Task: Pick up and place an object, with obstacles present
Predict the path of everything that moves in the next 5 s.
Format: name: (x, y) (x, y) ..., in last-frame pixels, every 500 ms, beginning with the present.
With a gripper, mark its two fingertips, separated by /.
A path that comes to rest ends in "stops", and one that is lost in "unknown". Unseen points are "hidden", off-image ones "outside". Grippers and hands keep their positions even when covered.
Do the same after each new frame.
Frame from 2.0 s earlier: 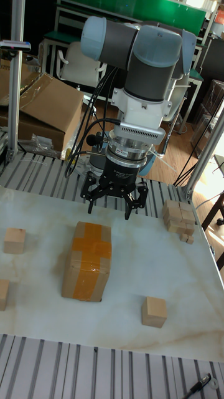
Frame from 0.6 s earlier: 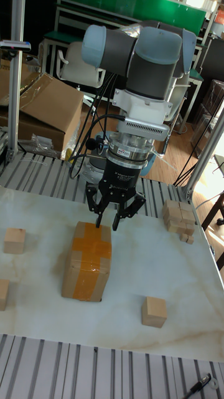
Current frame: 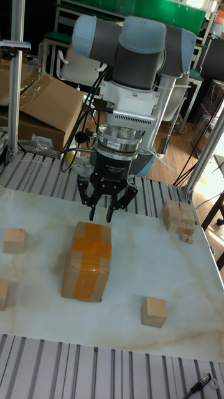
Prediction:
black two-finger gripper: (91, 220)/(109, 222) (87, 218)/(113, 221) (84, 218)/(109, 219) (72, 218)/(98, 221) (54, 221)/(81, 226) (34, 226)/(62, 230) (15, 239)/(44, 241) (6, 251)/(32, 253) (1, 267)/(20, 269) (0, 274)/(14, 275) (0, 278)/(11, 280)

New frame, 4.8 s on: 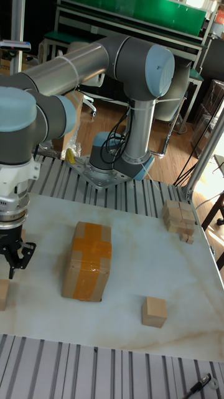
wooden cube: (1, 295) (1, 295) (1, 295) (1, 295) (1, 295) (0, 295) (1, 286) (2, 272) (15, 259) (32, 246) (53, 239)
black two-finger gripper: (0, 276)/(11, 278) (0, 281)/(11, 282) (0, 285)/(12, 287) (0, 289)/(12, 291) (0, 292)/(10, 293) (0, 295)/(7, 296) (0, 287)/(9, 288) (0, 272)/(14, 273) (4, 259)/(29, 260) (17, 246)/(46, 247) (39, 239)/(67, 241)

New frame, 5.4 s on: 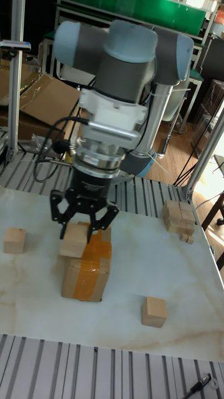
wooden cube: (74, 241) (97, 247) (121, 248) (139, 247) (152, 248) (157, 248) (155, 248) (155, 253) (153, 258) (154, 263) (156, 266)
black two-finger gripper: (62, 238)/(88, 243) (86, 247)/(111, 247) (110, 247)/(134, 248) (129, 246)/(152, 248) (143, 246)/(165, 248) (147, 246)/(170, 249) (146, 246)/(168, 249) (145, 251)/(167, 255) (143, 256)/(165, 260) (145, 261)/(165, 265) (147, 264)/(167, 268)

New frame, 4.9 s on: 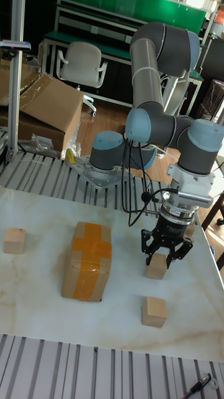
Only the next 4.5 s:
wooden cube: (156, 266) (155, 266) (154, 267) (153, 267) (152, 270) (152, 272) stops
black two-finger gripper: (148, 264)/(168, 268) (147, 265)/(166, 268) (146, 266)/(165, 268) (145, 266)/(164, 268) (143, 266)/(166, 268) (141, 266)/(168, 268) (147, 257)/(169, 258) (154, 246)/(170, 247) (161, 247)/(164, 247) (159, 235)/(162, 236)

